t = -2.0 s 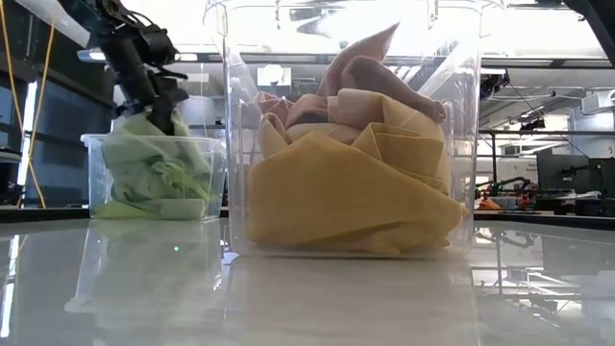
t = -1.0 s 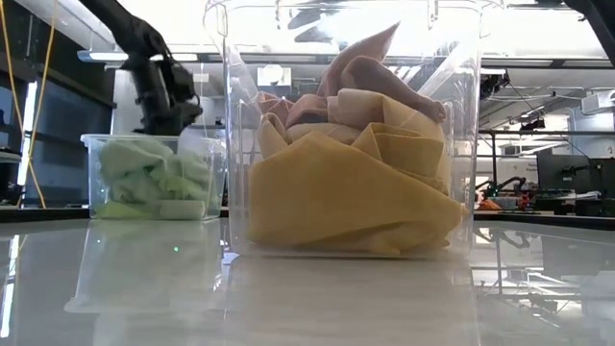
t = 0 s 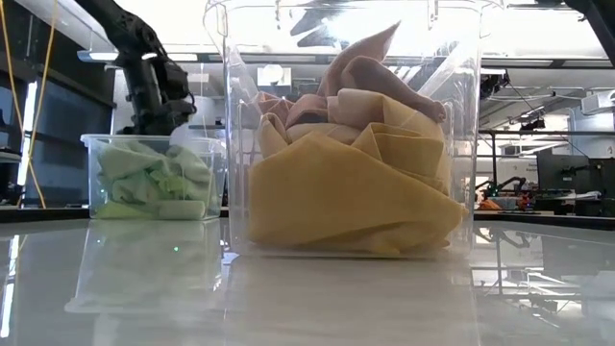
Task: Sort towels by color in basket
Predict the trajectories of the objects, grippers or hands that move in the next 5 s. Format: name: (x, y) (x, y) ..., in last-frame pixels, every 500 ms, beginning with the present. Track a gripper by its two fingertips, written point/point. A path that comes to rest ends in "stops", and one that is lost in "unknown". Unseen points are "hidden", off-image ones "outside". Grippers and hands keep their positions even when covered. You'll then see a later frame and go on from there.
robot's left gripper: (163, 159)/(165, 158) (162, 136)/(167, 133) (175, 96)/(181, 91) (177, 79)/(181, 73) (188, 69)/(192, 63) (192, 66)/(197, 58) (192, 67)/(198, 58) (191, 68)/(197, 58) (197, 61)/(202, 52) (204, 55)/(207, 46) (196, 37)/(199, 28)
robot's right gripper: (290, 39)/(297, 49) (293, 47)/(300, 57) (299, 60)/(306, 70) (351, 48)/(354, 65) (430, 37)/(434, 55) outside outside outside (508, 11)/(490, 35) (486, 55)/(474, 74) (468, 104)/(465, 120)

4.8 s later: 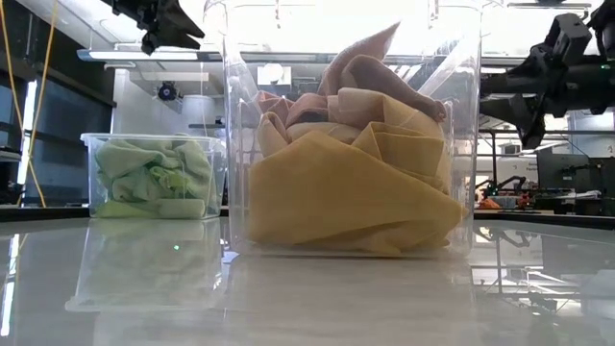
robot's left gripper: (201, 47)/(204, 38) (192, 27)/(195, 16) (193, 29)/(196, 18) outside (154, 4)/outside (164, 94)/(160, 83) (160, 91)/(152, 82) stops
robot's right gripper: (467, 103)/(465, 119) (469, 103)/(465, 119) (469, 103)/(465, 119) (469, 103)/(465, 119) (469, 103)/(465, 119) (469, 103)/(465, 119) (469, 103)/(465, 119) (469, 103)/(465, 119) (481, 93)/(473, 109) (504, 90)/(486, 97) (498, 97)/(481, 102)

